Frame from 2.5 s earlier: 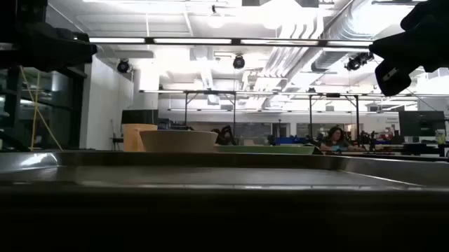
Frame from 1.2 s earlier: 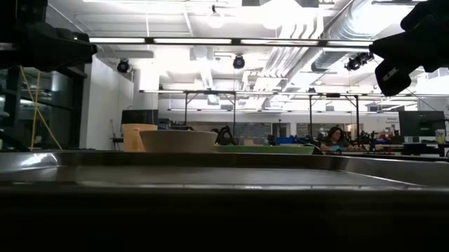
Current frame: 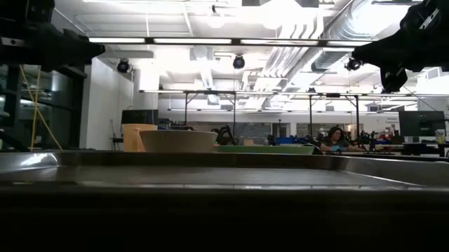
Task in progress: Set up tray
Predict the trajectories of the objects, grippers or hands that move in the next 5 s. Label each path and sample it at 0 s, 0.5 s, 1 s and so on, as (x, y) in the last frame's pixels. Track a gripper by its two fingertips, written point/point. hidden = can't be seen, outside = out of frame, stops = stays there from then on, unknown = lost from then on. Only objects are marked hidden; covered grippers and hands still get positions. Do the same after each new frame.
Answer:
robot's left gripper: (102, 47)/(97, 47) (111, 38)/(111, 37) (123, 13)/(123, 13) (143, 25)/(143, 27) (133, 66)/(134, 67) (126, 85)/(129, 85) (131, 108)/(139, 108) (126, 111)/(136, 111) (132, 120)/(142, 120) (130, 128)/(140, 128) (131, 127)/(137, 128)

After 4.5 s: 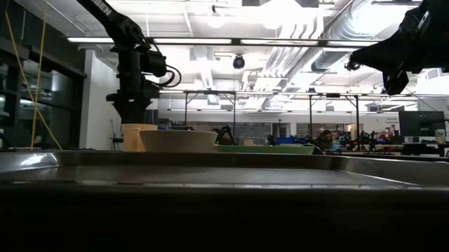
peach mug: (139, 141) (139, 141) (139, 141) (139, 141) (139, 141) (138, 141) (136, 140) (134, 139) (129, 136) (122, 131) (116, 108)
robot's left gripper: (130, 128)/(140, 128) (131, 127)/(137, 128) (131, 127)/(136, 128) (132, 130)/(138, 131) (132, 130)/(137, 131) (135, 130)/(135, 130) (135, 130)/(135, 130) (132, 124)/(132, 124) (132, 122)/(132, 122) (124, 118)/(124, 118) (116, 92)/(116, 92)

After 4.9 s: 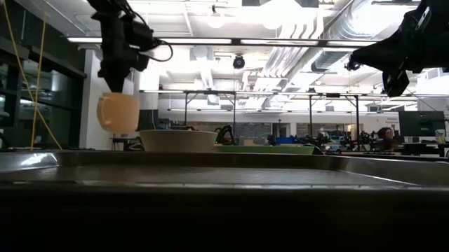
peach mug: (118, 113) (107, 86) (106, 77) (104, 68) (102, 57) (87, 57) (105, 81) (93, 106) (82, 128) (78, 132) (80, 133)
robot's left gripper: (119, 98)/(119, 98) (105, 74)/(105, 74) (106, 69)/(106, 69) (109, 61)/(109, 61) (107, 48)/(107, 48) (103, 50)/(103, 50) (114, 69)/(114, 69) (102, 95)/(102, 95) (96, 107)/(96, 107) (97, 112)/(97, 112) (97, 113)/(97, 112)

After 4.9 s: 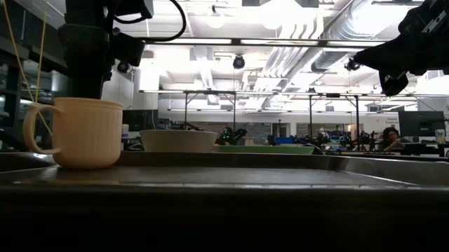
robot's left gripper: (97, 113)/(97, 112) (98, 113)/(98, 112) (97, 114)/(96, 111) (97, 113)/(96, 110) (101, 90)/(101, 83) (105, 53)/(105, 45) (93, 40)/(93, 33) (91, 31)/(90, 26) (87, 23)/(85, 19) (81, 33)/(77, 28) (93, 48)/(88, 43)

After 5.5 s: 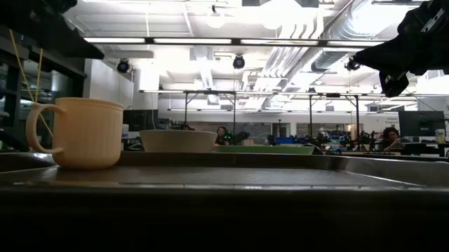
robot's right gripper: (356, 57)/(356, 57) (356, 57)/(356, 57) (354, 58)/(354, 58) (354, 39)/(354, 39) (358, 19)/(358, 19) (359, 19)/(359, 19) (358, 21)/(358, 21) (350, 15)/(350, 15) outside (318, 3)/(318, 3) (299, 23)/(299, 23)

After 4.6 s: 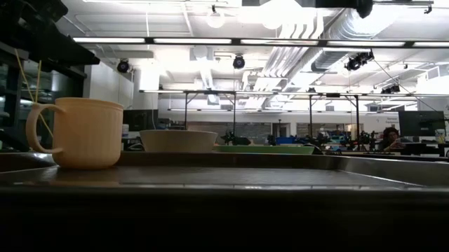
robot's right gripper: (313, 5)/(313, 5) (295, 30)/(295, 30) (284, 59)/(284, 59) (284, 81)/(284, 81) (283, 100)/(283, 100) (289, 125)/(289, 125) (298, 131)/(297, 131) (301, 132)/(298, 133) (302, 138)/(298, 138) (286, 136)/(281, 136) (289, 133)/(282, 134)

